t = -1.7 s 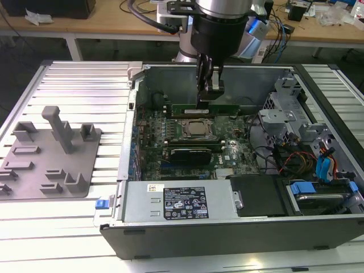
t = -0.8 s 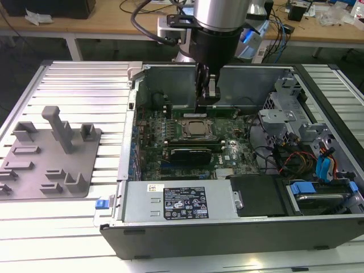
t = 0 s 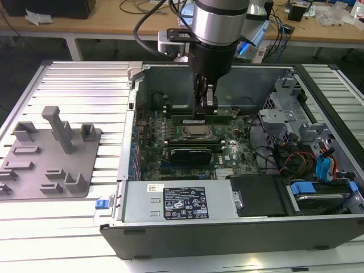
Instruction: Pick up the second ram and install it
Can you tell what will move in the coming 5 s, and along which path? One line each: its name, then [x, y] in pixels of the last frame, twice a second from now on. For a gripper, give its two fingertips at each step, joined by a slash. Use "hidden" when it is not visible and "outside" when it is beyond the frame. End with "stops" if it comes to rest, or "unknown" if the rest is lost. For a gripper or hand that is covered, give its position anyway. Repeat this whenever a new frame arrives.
green RAM stick: [201, 121] [201, 122] [200, 123] [200, 125] [200, 126] [200, 126] [199, 127] [199, 127] [198, 130] [198, 134] [197, 135]
gripper: [196, 125]/[196, 125] [195, 125]/[195, 125] [194, 129]/[194, 129] [194, 129]/[194, 129] [194, 129]/[194, 129] [194, 129]/[194, 129] [194, 130]/[194, 130] [194, 130]/[194, 130] [193, 134]/[193, 134] [192, 137]/[192, 137] [192, 139]/[192, 139]

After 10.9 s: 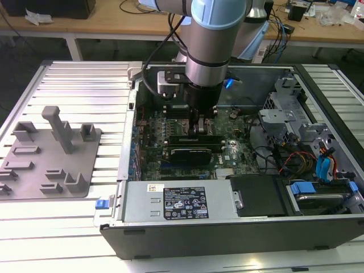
gripper: [190, 144]/[190, 144] [190, 145]/[190, 145] [190, 146]/[190, 146] [190, 144]/[190, 146] [191, 137]/[191, 139] [196, 137]/[197, 139] [197, 138]/[197, 138] [197, 138]/[197, 138] [197, 138]/[197, 138] [197, 138]/[197, 138] [202, 138]/[202, 138]

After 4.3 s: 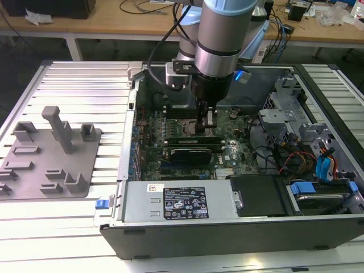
gripper: [197, 138]/[197, 138] [200, 138]/[200, 138] [204, 138]/[204, 138] [208, 138]/[208, 138] [210, 138]/[210, 138] [216, 138]/[216, 138] [217, 140]/[217, 140] [216, 141]/[216, 141] [216, 142]/[216, 142] stops

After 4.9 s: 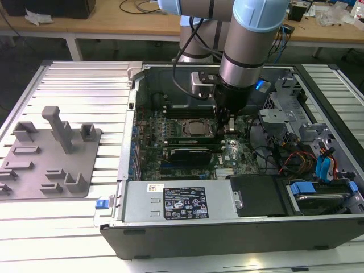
gripper: [216, 144]/[216, 144] [216, 144]/[216, 144] [215, 144]/[215, 144] [216, 141]/[216, 141] [216, 140]/[216, 140] [211, 140]/[211, 140] [207, 140]/[207, 140] [202, 140]/[202, 140] [195, 140]/[195, 140] [188, 140]/[188, 140] [183, 142]/[183, 142]

